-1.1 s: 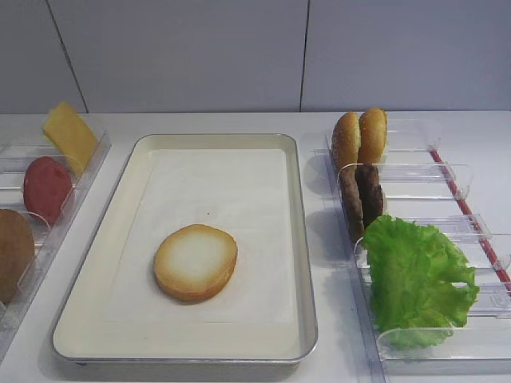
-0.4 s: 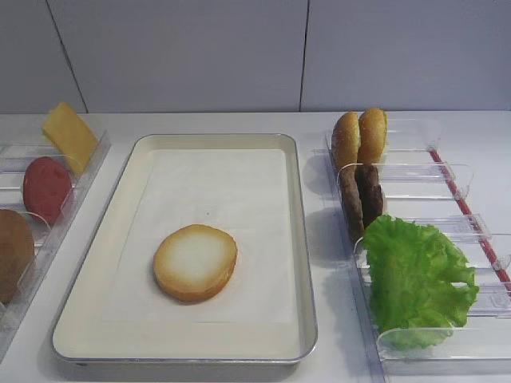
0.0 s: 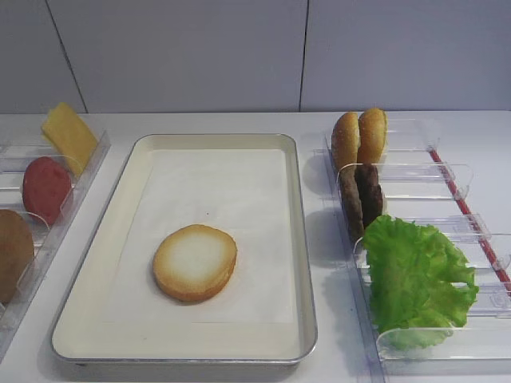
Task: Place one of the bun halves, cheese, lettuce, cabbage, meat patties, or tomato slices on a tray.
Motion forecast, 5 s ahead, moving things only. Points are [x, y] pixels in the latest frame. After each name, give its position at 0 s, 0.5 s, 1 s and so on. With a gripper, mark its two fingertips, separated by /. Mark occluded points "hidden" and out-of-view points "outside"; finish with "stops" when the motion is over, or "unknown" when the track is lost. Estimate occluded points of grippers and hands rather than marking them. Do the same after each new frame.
green lettuce leaf: [414, 276] [411, 276] [404, 279] [405, 276] [367, 244] [274, 223] [162, 229] [149, 237] [173, 258] [189, 259] [193, 259]
robot's right gripper: outside [428, 253]/[471, 259] [387, 264]/[430, 268] [401, 249]/[406, 249] [395, 203]/[399, 204] [252, 194]/[256, 195] [155, 191]/[158, 192] [150, 206]/[153, 207] [195, 229]/[198, 229] [213, 229]/[216, 229] [215, 235]/[222, 235]

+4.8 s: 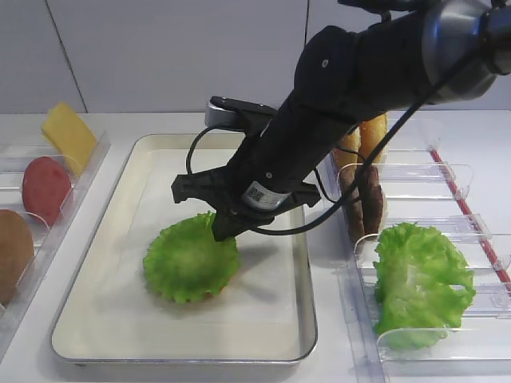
robot's right gripper: [216, 235]/[218, 235] [200, 232]/[237, 229] [232, 210]/[279, 200] [269, 205]/[314, 193] [377, 256]/[424, 236] outside outside stops

